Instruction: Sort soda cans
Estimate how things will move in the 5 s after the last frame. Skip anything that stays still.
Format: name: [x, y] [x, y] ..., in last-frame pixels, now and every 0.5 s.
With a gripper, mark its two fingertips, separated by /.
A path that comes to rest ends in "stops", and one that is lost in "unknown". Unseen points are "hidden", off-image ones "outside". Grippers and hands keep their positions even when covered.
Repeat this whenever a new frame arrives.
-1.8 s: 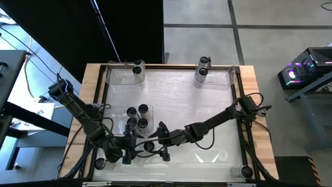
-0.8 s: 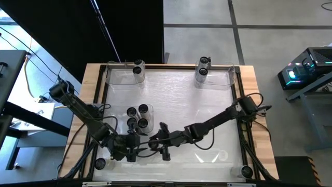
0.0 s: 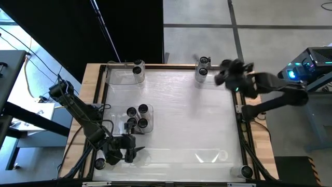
silver soda can: [223, 70] [223, 67] [216, 67] stops
robot's left gripper: [145, 134]/[145, 146] [145, 133]/[145, 146] [145, 134]/[145, 146] [145, 134]/[146, 147] [145, 134]/[146, 147] [146, 135]/[146, 147] [149, 135]/[149, 148] [161, 122]/[162, 134] [165, 100]/[167, 111] [152, 107]/[152, 119] [128, 141]/[125, 153]
robot's right gripper: [217, 66]/[226, 62] [221, 59]/[230, 57] [214, 58]/[221, 57] [208, 60]/[215, 58] [207, 61]/[215, 58] [208, 60]/[217, 57] [200, 94]/[205, 87] [178, 135]/[176, 124] [168, 128]/[168, 118] [166, 113]/[167, 103] [167, 118]/[167, 109]

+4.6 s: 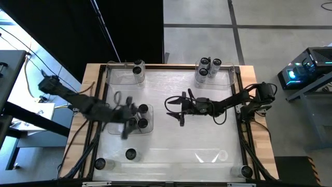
silver soda can: [134, 155] [134, 155] [135, 156] [136, 155] [140, 153] [148, 151] [155, 149] [163, 143] [166, 142] [165, 146] [164, 149]
robot's left gripper: [147, 113]/[146, 126] [125, 143]/[122, 156] [127, 149]/[125, 161] [133, 150]/[132, 162] [139, 146]/[138, 158] [150, 146]/[149, 157] [154, 142]/[154, 152] [163, 139]/[163, 150] [167, 134]/[167, 145] [165, 142]/[163, 153] [165, 145]/[162, 157]
robot's right gripper: [166, 113]/[167, 103] [167, 120]/[168, 110] [167, 125]/[167, 114] [166, 126]/[166, 115] [166, 126]/[166, 115] [165, 124]/[167, 114] [167, 133]/[167, 123] [175, 140]/[176, 129] [177, 143]/[179, 132] [175, 143]/[177, 133] [175, 145]/[176, 135]

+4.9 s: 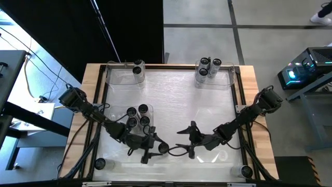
silver soda can: [164, 149] [164, 149] [164, 151] [164, 151] [164, 151] [165, 147] [182, 126] [223, 87] [224, 77] [217, 75] [213, 76]
robot's left gripper: [165, 143]/[163, 155] [166, 142]/[163, 154] [162, 140]/[160, 154] [149, 131]/[151, 145] stops
robot's right gripper: [175, 144]/[177, 133] [175, 149]/[174, 138] [174, 147]/[173, 136] [169, 158]/[165, 144] [161, 157]/[158, 144] [162, 156]/[159, 144] [172, 127]/[175, 117] [224, 75]/[232, 71] [222, 73]/[231, 71] [215, 67]/[223, 64] [211, 70]/[218, 67]

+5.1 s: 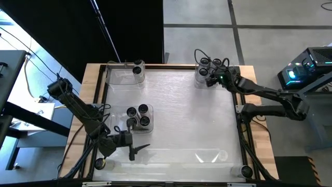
robot's left gripper: [149, 130]/[150, 144] [148, 132]/[149, 145] [148, 131]/[149, 145] [147, 131]/[149, 145] [142, 128]/[146, 142] [134, 121]/[137, 136] [132, 120]/[136, 134] [134, 123]/[137, 137] stops
robot's right gripper: [211, 72]/[218, 70] [209, 73]/[216, 71] [206, 70]/[215, 67] [204, 66]/[214, 62] [187, 99]/[191, 88] [167, 128]/[169, 116] [158, 135]/[154, 124] [157, 125]/[153, 117] [155, 125]/[153, 121] [154, 124]/[151, 121] [154, 121]/[153, 119]

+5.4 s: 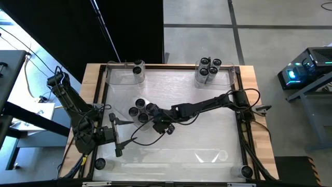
clear plastic bin: [136, 111] [148, 113] [155, 110] [159, 98] [165, 86] [172, 77] stops
silver soda can: [142, 107] [154, 110] [162, 109] [166, 97] [169, 88] hidden hidden [178, 78] stops
silver soda can: [152, 111] [161, 116] hidden hidden hidden hidden hidden hidden [178, 86] stops
silver soda can: [136, 115] [147, 117] [153, 114] [157, 101] [162, 87] [167, 76] stops
silver soda can: [145, 121] [153, 125] [158, 123] hidden hidden hidden hidden [169, 85] stops
robot's left gripper: [134, 123]/[137, 137] [134, 123]/[137, 137] [134, 123]/[137, 137] [134, 124]/[137, 138] [132, 127]/[134, 142] [132, 127]/[134, 142] [132, 127]/[134, 142] [131, 121]/[135, 135] [130, 108]/[136, 118] [126, 95]/[133, 103] [131, 82]/[138, 88]
robot's right gripper: [154, 123]/[154, 122] [162, 128]/[162, 127] [168, 131]/[168, 131] [167, 115]/[167, 115] [173, 99]/[173, 99] [173, 90]/[173, 90] [172, 95]/[173, 92] [171, 91]/[172, 87] [173, 114]/[173, 110] [173, 129]/[173, 125] [173, 129]/[172, 125]

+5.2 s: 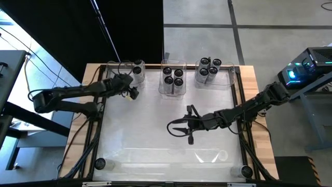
clear plastic bin: [125, 76] [125, 78] [126, 80] [127, 84] [130, 89] [133, 105] [136, 109] [136, 110] [139, 108] [142, 106] [144, 105]
silver soda can: [140, 68] [139, 69] [138, 71] [139, 74] [143, 80] [147, 99] [150, 104] [150, 104] [153, 106] [155, 107] [157, 108]
silver soda can: [139, 75] [140, 77] [141, 79] [142, 83] [146, 90] [146, 109] [147, 115] stops
robot's left gripper: [130, 81]/[137, 87] [133, 82]/[138, 88] [138, 87]/[140, 90] [141, 95]/[141, 95] [143, 102]/[143, 102] [141, 120]/[141, 120] [140, 124]/[140, 126] [140, 123]/[139, 128] [139, 122]/[138, 126] [130, 115]/[130, 119] [131, 106]/[132, 110]
robot's right gripper: [172, 127]/[172, 123] [172, 127]/[173, 122] [172, 127]/[173, 123] [172, 127]/[173, 123] [172, 127]/[173, 123] [173, 135]/[172, 130] [159, 136]/[157, 130] [157, 121]/[153, 115] [156, 117]/[153, 112] [155, 119]/[154, 116] [150, 125]/[149, 123]

